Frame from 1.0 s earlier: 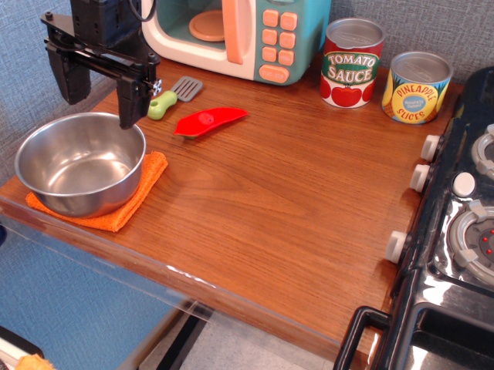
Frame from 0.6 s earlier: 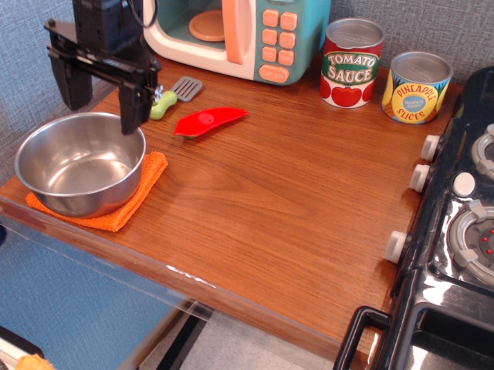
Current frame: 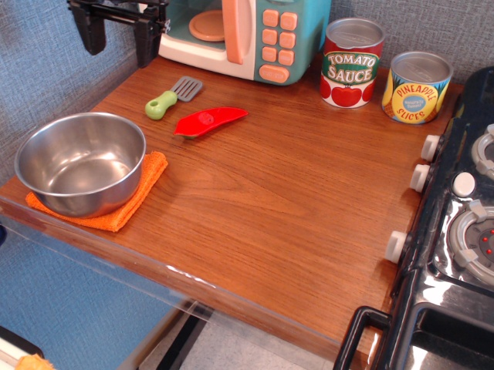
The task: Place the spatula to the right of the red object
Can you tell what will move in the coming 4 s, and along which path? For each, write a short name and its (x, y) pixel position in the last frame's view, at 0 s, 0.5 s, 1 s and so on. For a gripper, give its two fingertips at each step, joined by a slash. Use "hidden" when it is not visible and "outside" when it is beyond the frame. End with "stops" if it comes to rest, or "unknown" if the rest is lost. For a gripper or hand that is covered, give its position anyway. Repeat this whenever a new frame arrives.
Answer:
green-handled gray spatula: (174, 97) (174, 97) (172, 98) (170, 99) (204, 74) (246, 69) (288, 166) (293, 175) (293, 175)
black robot gripper: (94, 53)/(144, 66) (118, 78)/(162, 89) (133, 93)/(166, 101) (148, 109)/(171, 114) (184, 87)/(207, 91) (226, 80)/(250, 86) (266, 173)/(291, 187) (262, 167)/(295, 183) (229, 114)/(281, 138)

